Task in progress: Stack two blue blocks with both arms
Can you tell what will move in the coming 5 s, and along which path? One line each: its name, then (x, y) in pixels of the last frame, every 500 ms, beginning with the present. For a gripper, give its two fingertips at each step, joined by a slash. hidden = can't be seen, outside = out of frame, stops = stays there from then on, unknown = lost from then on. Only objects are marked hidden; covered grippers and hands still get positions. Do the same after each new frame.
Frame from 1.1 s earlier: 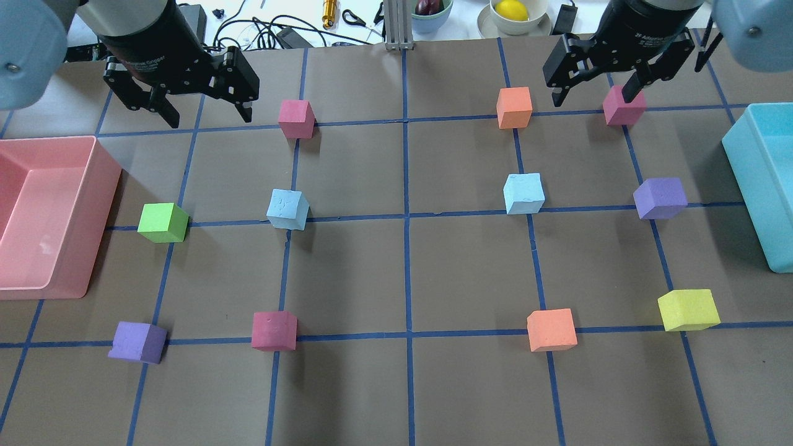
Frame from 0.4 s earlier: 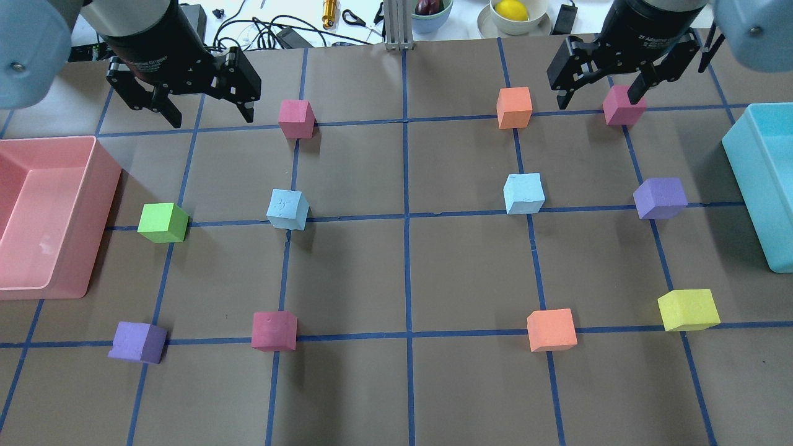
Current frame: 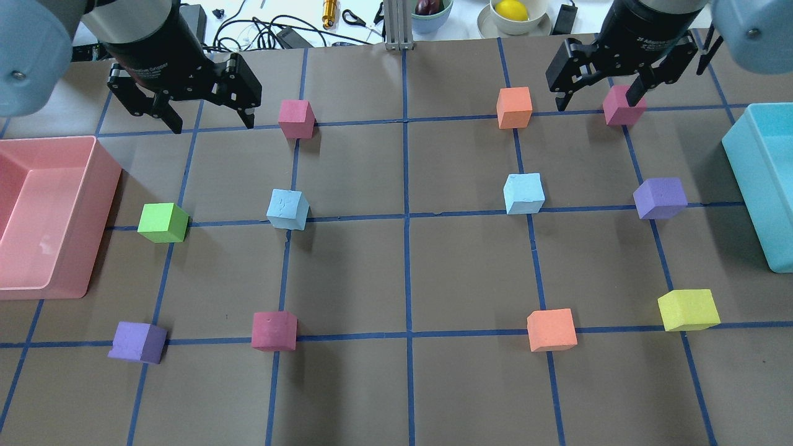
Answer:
light blue block: (524, 193) (524, 193) (524, 193) (524, 193) (516, 194) (472, 199) (428, 204) (404, 207) stops
light blue block: (287, 209) (287, 209) (287, 209) (287, 209) (287, 209) (287, 209) (287, 209) (287, 209) (289, 209) (303, 205) (332, 196)
robot's left gripper: (184, 129)/(249, 123) (187, 136)/(252, 130) (206, 163)/(266, 158) (241, 188)/(291, 184) (255, 211)/(302, 207) (261, 209)/(306, 206) (265, 210)/(308, 209) (267, 213)/(309, 212) (270, 211)/(311, 211) (282, 208)/(306, 207) (321, 193)/(344, 190)
robot's right gripper: (562, 105)/(627, 101) (559, 106)/(623, 102) (523, 145)/(573, 141) (505, 180)/(547, 176) (512, 195)/(539, 192) (446, 178)/(472, 176) (391, 200)/(417, 200) (391, 206)/(422, 205) (410, 160)/(461, 160) (495, 112)/(556, 109) (515, 111)/(577, 108)

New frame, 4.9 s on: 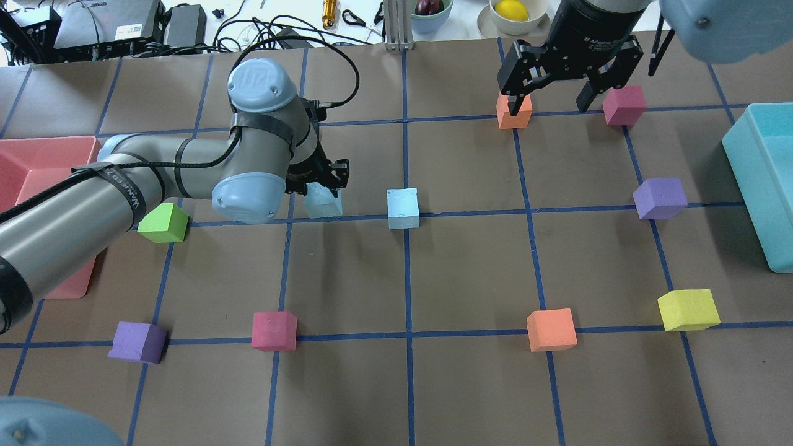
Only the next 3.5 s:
light blue block: (323, 198) (369, 188) (398, 188) (404, 195) stops
robot's left gripper: (311, 196)/(334, 193) (356, 185)/(380, 180) (383, 186)/(408, 179) (391, 193)/(414, 188) (385, 195)/(415, 190) (346, 150)/(396, 143) (226, 113)/(284, 110) (186, 120)/(249, 116)

